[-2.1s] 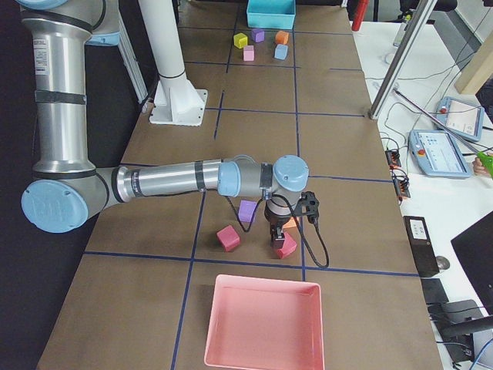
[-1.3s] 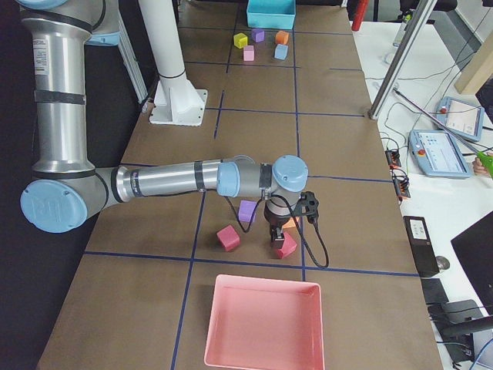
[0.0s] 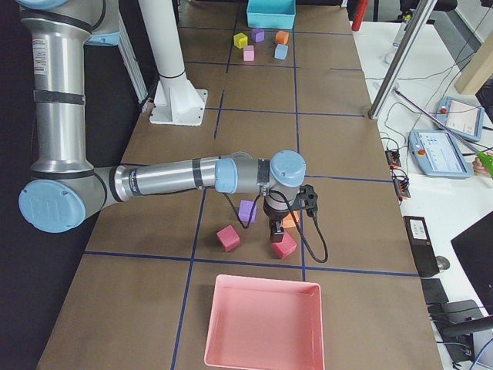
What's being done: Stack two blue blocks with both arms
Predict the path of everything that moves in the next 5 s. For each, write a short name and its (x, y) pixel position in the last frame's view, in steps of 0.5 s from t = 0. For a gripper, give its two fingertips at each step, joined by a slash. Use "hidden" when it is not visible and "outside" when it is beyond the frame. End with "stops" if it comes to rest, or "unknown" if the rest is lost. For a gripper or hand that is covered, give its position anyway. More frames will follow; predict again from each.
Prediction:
light blue block: hidden hidden (278, 185) (278, 185) (278, 183) (280, 162) (282, 141) (283, 119) (284, 109) (283, 106) (280, 107)
robot's right gripper: (270, 211)/(273, 237) (274, 190)/(277, 213) (275, 179)/(279, 197) (280, 171)/(285, 189) (276, 176)/(281, 193) (277, 180)/(282, 195) (283, 160)/(286, 171) (286, 116)/(286, 126) (288, 104)/(286, 113) (285, 103)/(284, 111) (283, 106)/(282, 113)

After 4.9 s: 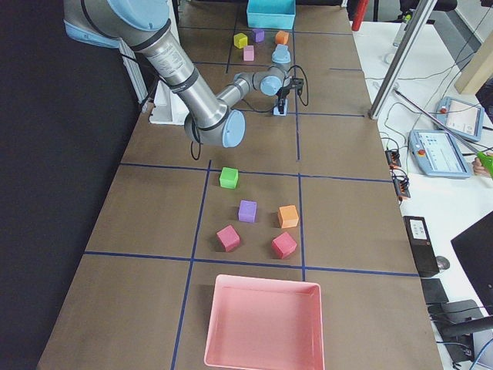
robot's left gripper: outside outside outside outside (286, 19)/(282, 24) (285, 37)/(280, 43) (286, 42)/(281, 49) (285, 44)/(280, 51) (282, 47)/(278, 54) (281, 50)/(277, 56) (286, 52)/(284, 56)
robot's right gripper: (283, 105)/(282, 113) (282, 104)/(281, 114) (283, 95)/(282, 108) (284, 84)/(283, 98) (291, 89)/(289, 106) (292, 100)/(291, 118) (291, 102)/(290, 119) (290, 103)/(289, 120) (288, 104)/(288, 122) stops

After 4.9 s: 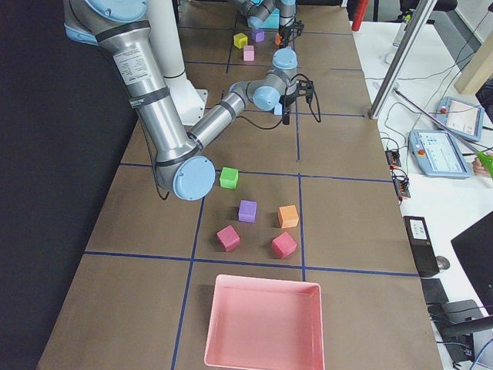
robot's left gripper: (284, 52)/(282, 56) (288, 59)/(287, 63) (283, 74)/(283, 78) (287, 85)/(286, 91) (283, 92)/(283, 98) (281, 94)/(281, 100) stops
robot's right gripper: (288, 107)/(287, 124) (290, 118)/(290, 135) (291, 123)/(291, 140) stops

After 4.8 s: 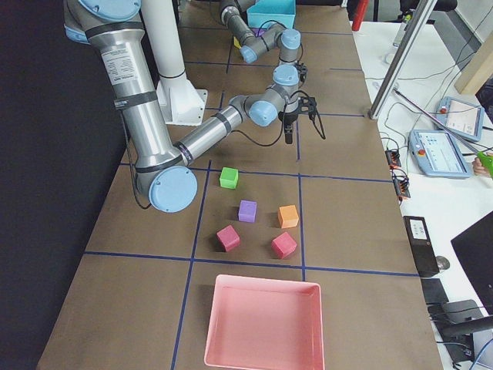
robot's left gripper: (279, 95)/(279, 102) (281, 91)/(280, 102) (281, 72)/(280, 83) (284, 41)/(284, 49) (287, 21)/(284, 28) outside/(286, 6) outside outside stops
robot's right gripper: (289, 125)/(289, 143) (289, 125)/(289, 143) (289, 125)/(290, 142) (289, 127)/(289, 144) (291, 152)/(294, 170) (286, 182)/(291, 204) (278, 196)/(284, 219) (273, 202)/(279, 226) (267, 211)/(270, 235) stops

